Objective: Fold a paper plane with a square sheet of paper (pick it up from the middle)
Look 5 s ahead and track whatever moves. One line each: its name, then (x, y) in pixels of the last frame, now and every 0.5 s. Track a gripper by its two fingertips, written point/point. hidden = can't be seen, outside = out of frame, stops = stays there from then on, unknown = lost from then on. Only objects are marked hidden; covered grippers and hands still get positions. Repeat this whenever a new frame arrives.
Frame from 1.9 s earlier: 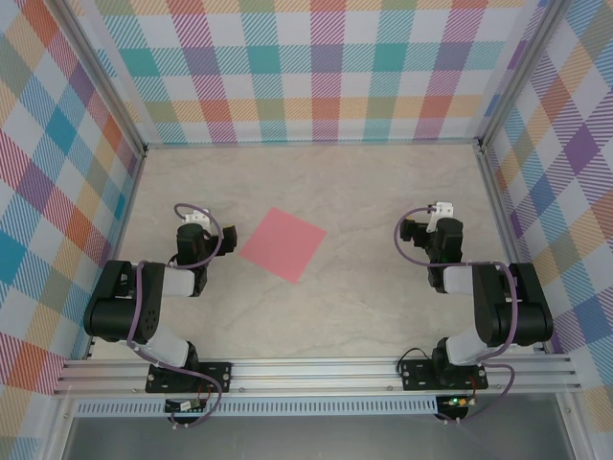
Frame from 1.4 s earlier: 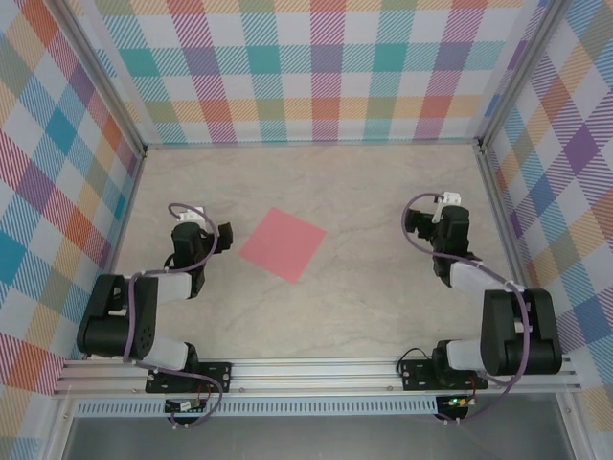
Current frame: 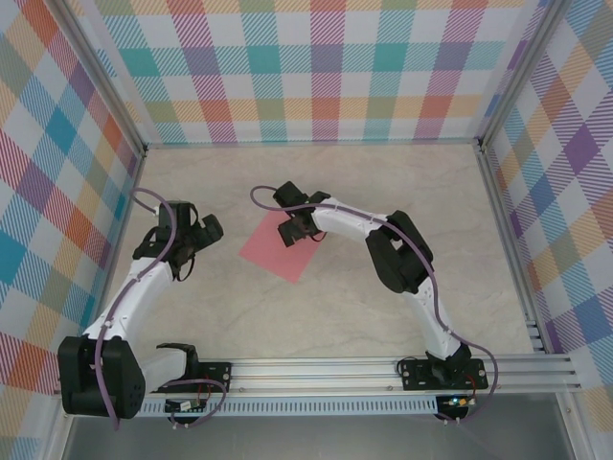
pink square paper sheet: (284, 243) (331, 261) (336, 267) (336, 267) (336, 267) (338, 267) (334, 263) (314, 256) (316, 257) (324, 259) (331, 261)
robot's left gripper: (181, 243)/(212, 227) (191, 245)/(220, 228) (211, 253)/(239, 236) (215, 256)/(242, 238) (215, 257)/(243, 239) (215, 259)/(243, 241) (217, 259)/(243, 242) (238, 258)/(255, 245) (253, 260)/(270, 249) (255, 261)/(272, 251) (259, 261)/(275, 252)
robot's right gripper: (293, 236)/(321, 222) (343, 258)/(375, 253) (325, 254)/(357, 251) (322, 267)/(354, 262) (323, 268)/(354, 263) (325, 268)/(354, 263) (330, 265)/(344, 264) (303, 252)/(311, 254) (313, 260)/(329, 263) (323, 261)/(344, 262) (329, 257)/(351, 259)

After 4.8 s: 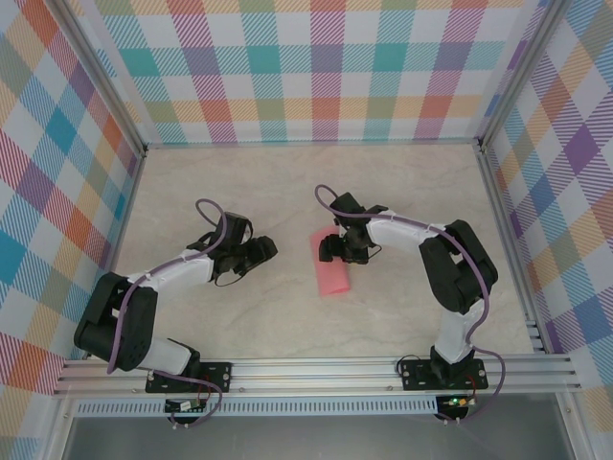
robot's left gripper: (257, 261)/(274, 251) (262, 260)/(278, 251) (278, 259)/(290, 251) (289, 252)/(298, 246) (300, 249)/(306, 245) (304, 250)/(308, 247) (308, 251)/(310, 250) (314, 253)/(315, 252) stops

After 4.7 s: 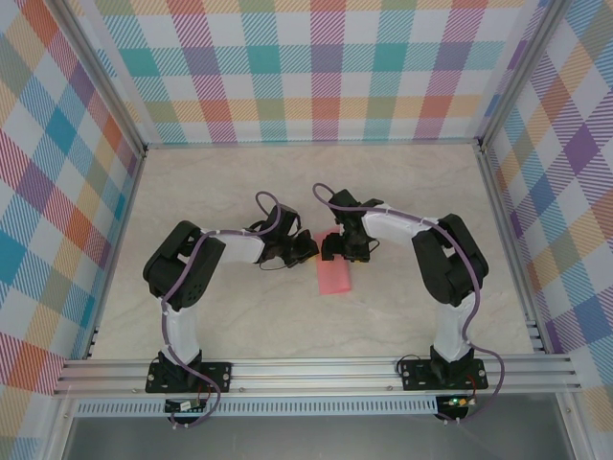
robot's right gripper: (328, 261)/(351, 261) (330, 260)/(350, 261) (332, 262)/(350, 262) (331, 262)/(351, 262) (332, 263)/(351, 264) (332, 264)/(352, 264) (329, 259)/(350, 260) (325, 242)/(336, 244) (325, 257)/(330, 258) (329, 259)/(333, 260) (338, 263)/(342, 264)

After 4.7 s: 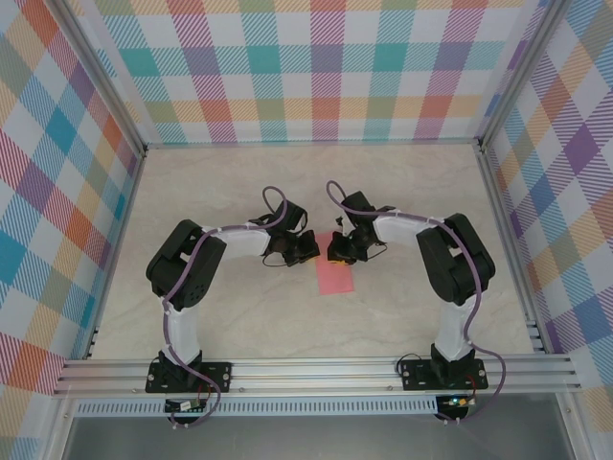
robot's right gripper: (331, 260)/(334, 261) (344, 265)/(347, 265) (343, 251)/(345, 252) (334, 254)/(335, 254) (351, 245)/(352, 245) (328, 243)/(329, 244) (342, 238)/(343, 239) (334, 233)/(335, 234) (339, 232)/(340, 232) (347, 229)/(347, 230) (341, 267)/(341, 267)

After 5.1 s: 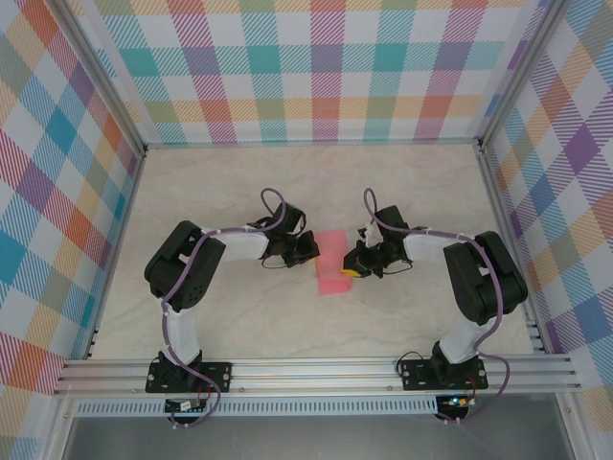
pink square paper sheet: (332, 262) (332, 262) (332, 262) (332, 262) (327, 262) (309, 256) (298, 247) (300, 249) (307, 254) stops
robot's left gripper: (316, 259)/(316, 259) (316, 259)/(316, 259) (316, 259)/(316, 259) (317, 256)/(317, 256) (310, 257)/(314, 255) (284, 263)/(290, 261) (266, 264)/(272, 261) (271, 262)/(277, 259) (290, 267)/(294, 265) (304, 279)/(305, 279) (310, 275)/(310, 275)
robot's right gripper: (342, 270)/(342, 270) (344, 281)/(345, 281) (350, 287)/(351, 287) (350, 273)/(351, 273) (341, 285)/(342, 286) (306, 279)/(307, 280) (291, 247)/(293, 248) (302, 243)/(305, 244) (313, 256)/(315, 257) (316, 268)/(317, 269) (314, 268)/(314, 268)

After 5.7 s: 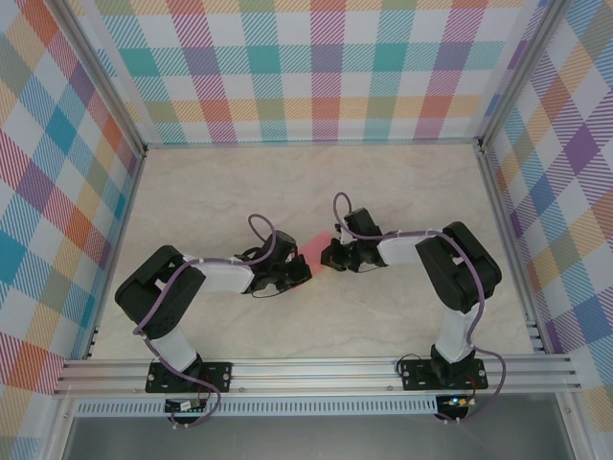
robot's left gripper: (310, 276)/(310, 276) (309, 276)/(309, 276) (309, 276)/(309, 276) (310, 276)/(310, 276) (318, 268)/(318, 268) (311, 278)/(311, 278) (302, 284)/(302, 284) (295, 286)/(295, 286) (270, 277)/(278, 274) (240, 271)/(257, 260) (227, 272)/(250, 256)
robot's right gripper: (321, 262)/(321, 262) (344, 247)/(344, 247) (333, 253)/(333, 253) (329, 262)/(329, 262) (330, 261)/(330, 261) (331, 261)/(331, 261) (331, 261)/(331, 261) (331, 261)/(331, 261) (326, 254)/(329, 255) (297, 256)/(301, 257) (290, 280)/(294, 279)

